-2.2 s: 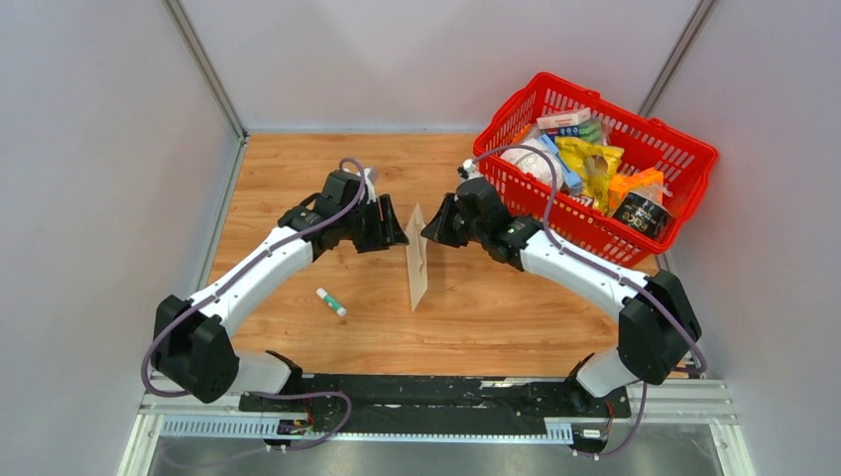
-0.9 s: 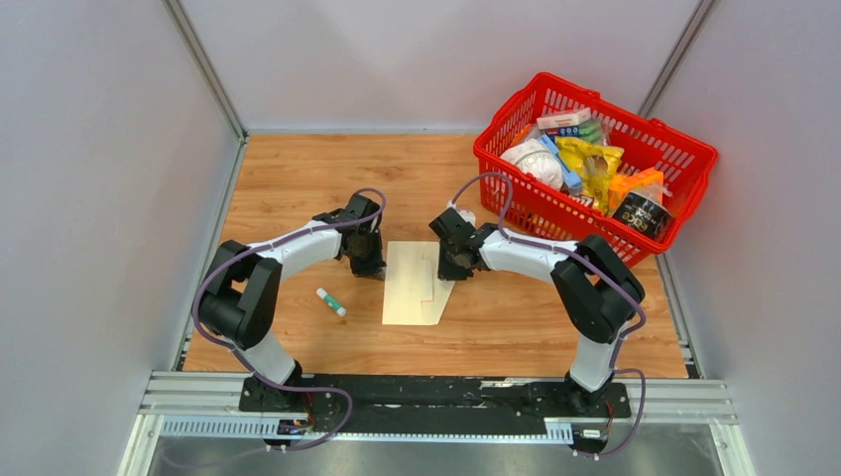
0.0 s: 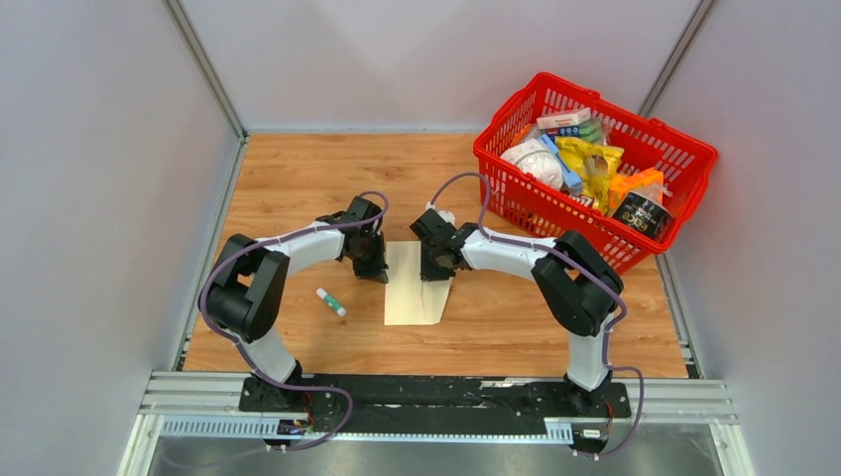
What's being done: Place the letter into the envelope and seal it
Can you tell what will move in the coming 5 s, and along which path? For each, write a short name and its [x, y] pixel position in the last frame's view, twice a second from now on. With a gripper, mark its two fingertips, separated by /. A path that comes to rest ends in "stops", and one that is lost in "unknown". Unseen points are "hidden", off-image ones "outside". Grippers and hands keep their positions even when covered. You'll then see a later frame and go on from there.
green and white glue stick: [331, 302] [331, 302] [331, 302] [331, 302] [331, 302] [360, 281] [394, 256] [415, 249] [418, 249] [417, 249] [412, 254]
small white glue cap: [321, 292] [321, 292] [321, 292] [321, 292] hidden hidden [401, 237] [420, 233] [423, 234] hidden hidden
robot's left gripper: [387, 281]/[387, 281] [387, 280]/[387, 280] [363, 251]/[371, 249] [307, 304]/[326, 288] [325, 315]/[341, 300] [336, 304]/[336, 304] [394, 262]/[394, 262] [418, 257]/[418, 257] stops
robot's right gripper: [423, 278]/[428, 278] [421, 274]/[432, 274] [416, 248]/[428, 248] [414, 255]/[426, 254] [414, 256]/[426, 255] [415, 256]/[427, 255] [438, 213]/[453, 216] [425, 212]/[442, 215] [412, 224]/[431, 225] [415, 228]/[427, 228] [412, 229]/[419, 229]

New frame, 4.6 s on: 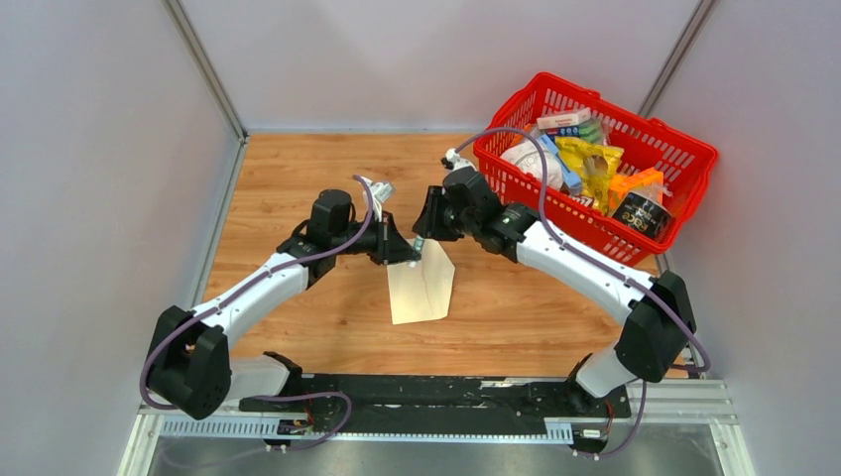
green and white glue stick: [417, 249] [411, 257] [399, 259] [387, 247] [384, 242] [386, 237] [391, 224] [384, 213] [374, 207] [369, 208] [377, 200]
robot's left gripper: [418, 254]/[418, 254] [412, 261]/[412, 261] [402, 272]/[402, 272] [387, 245]/[387, 245] [385, 247]/[385, 247] [386, 247]/[386, 247] [398, 230]/[398, 230] [387, 217]/[387, 217] [377, 214]/[377, 214] [378, 212]/[378, 212] [382, 206]/[382, 206]
robot's right gripper: [416, 227]/[425, 228] [412, 230]/[418, 230] [445, 231]/[452, 232] [485, 285]/[492, 285] [484, 287]/[497, 287] [485, 287]/[498, 287] [457, 218]/[475, 219] [398, 230]/[416, 223] [376, 229]/[395, 219] [373, 226]/[386, 218] [378, 220]/[384, 217]

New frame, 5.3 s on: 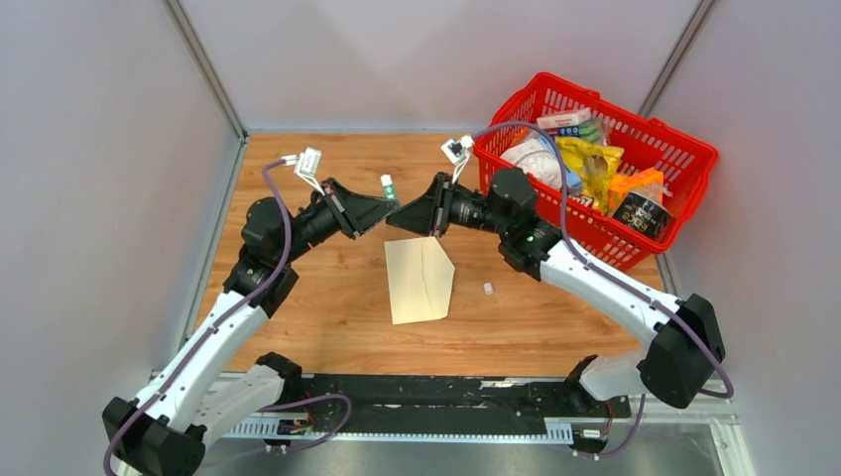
green and white glue stick: [390, 193] [390, 192] [377, 186] [369, 183] [368, 183] [365, 184] [364, 185] [372, 185] [371, 185] [366, 182] [366, 181]
robot's left gripper: [395, 201]/[395, 201] [396, 201]/[396, 201] [378, 188]/[378, 188] [377, 190]/[377, 190] [377, 189]/[377, 189] [372, 190]/[377, 188] [375, 186]/[376, 186] [384, 186]/[386, 186] [384, 184]/[386, 185] [375, 181]/[378, 180] [376, 182]/[379, 181]
robot's right gripper: [389, 215]/[391, 213] [395, 211]/[400, 208] [382, 204]/[406, 192] [369, 207]/[386, 196] [372, 204]/[379, 199] [370, 206]/[377, 201] [366, 210]/[373, 205] [373, 209]/[378, 205] [388, 195]/[399, 185] [371, 215]/[397, 196] [371, 197]/[377, 192]

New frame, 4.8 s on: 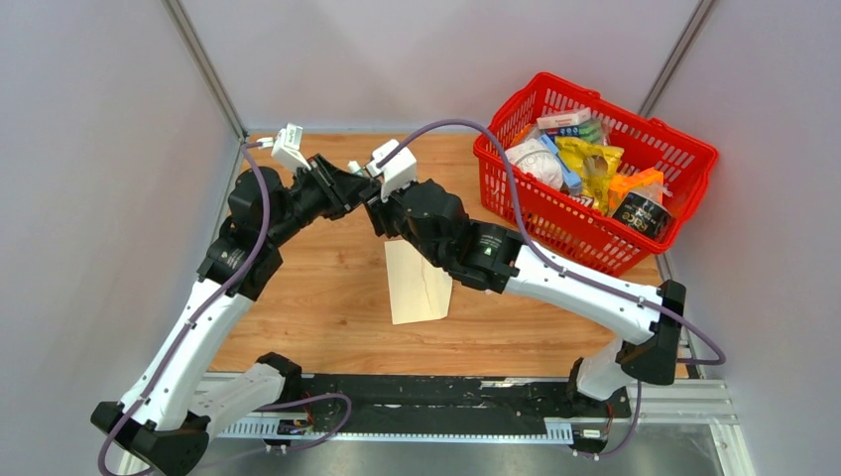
green and white glue stick: [364, 180] [369, 183] [378, 184] [371, 175] [376, 174] [382, 172] [374, 170] [364, 168] [368, 169] [380, 172] [388, 177]
robot's left gripper: [376, 182]/[378, 181] [380, 184]/[383, 183] [392, 184]/[394, 185] [380, 176]/[383, 175] [378, 171]/[381, 170] [391, 173]/[394, 173] [394, 178]/[396, 180] [376, 168]/[380, 168] [377, 169]/[381, 168] [394, 176]/[397, 177] [402, 181]/[403, 184]
robot's right gripper: [368, 198]/[386, 186] [373, 202]/[378, 198] [370, 215]/[377, 202] [368, 212]/[396, 193] [373, 189]/[383, 184] [381, 196]/[386, 193] [383, 205]/[386, 195] [367, 207]/[391, 190] [370, 186]/[378, 181] [378, 199]/[382, 195] [384, 205]/[382, 202]

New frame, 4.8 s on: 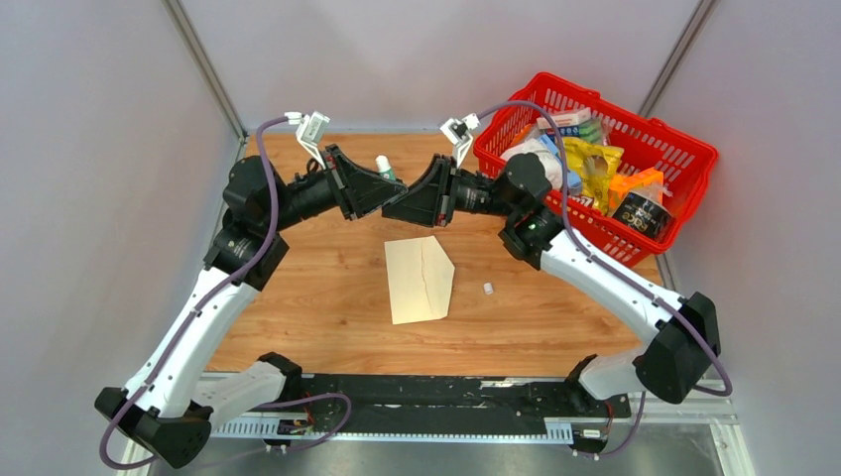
green and white glue stick: [390, 178] [382, 176] [374, 174] [368, 174] [368, 183] [365, 184] [367, 183] [376, 182] [392, 182] [415, 189] [456, 211]
robot's left gripper: [402, 182]/[404, 184] [399, 182]/[400, 185] [381, 173]/[384, 172] [380, 176]/[382, 174] [382, 186]/[383, 183] [377, 182]/[378, 179] [380, 183]/[381, 179] [381, 183]/[382, 179] [385, 185]/[387, 178] [386, 192]/[391, 182] [412, 213]/[426, 231]
robot's right gripper: [384, 206]/[384, 203] [390, 202]/[388, 193] [402, 200]/[427, 183] [388, 203]/[414, 189] [374, 201]/[398, 187] [376, 198]/[398, 186] [373, 200]/[390, 190] [376, 195]/[381, 192] [381, 196]/[387, 192] [421, 195]/[427, 192] [461, 212]/[467, 211]

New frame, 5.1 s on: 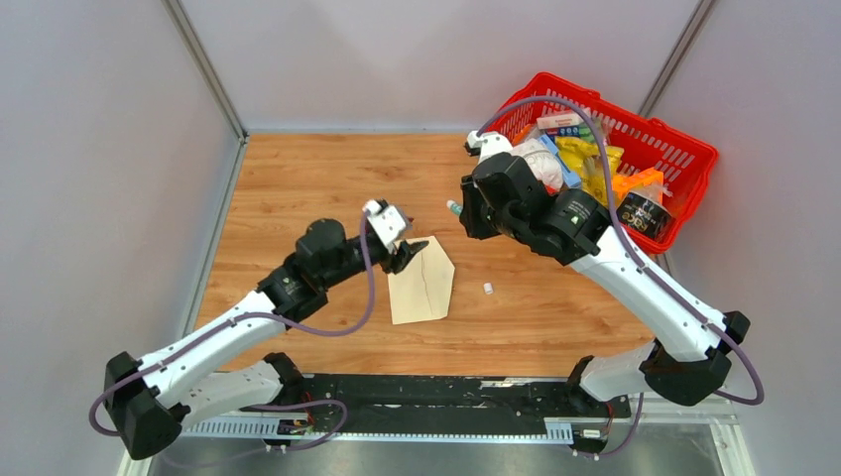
green and white glue stick: [463, 214] [463, 234] [461, 242] [459, 244] [459, 245] [459, 245] [457, 245] [455, 245] [454, 245] [448, 244] [442, 242]
robot's left gripper: [414, 220]/[428, 240] [450, 227]/[457, 251] [456, 229]/[462, 251] [457, 232]/[462, 251] [458, 237]/[462, 251] [459, 238]/[463, 254] [461, 236]/[466, 252] [465, 243]/[467, 251] [465, 243]/[467, 249] [460, 238]/[463, 244] [422, 230]/[427, 233]
robot's right gripper: [464, 217]/[470, 216] [470, 238]/[476, 236] [464, 245]/[470, 243] [463, 246]/[469, 245] [465, 248]/[470, 247] [464, 249]/[470, 248] [463, 250]/[468, 248] [458, 251]/[464, 250] [458, 250]/[464, 248] [450, 247]/[478, 240] [474, 218]/[507, 219]

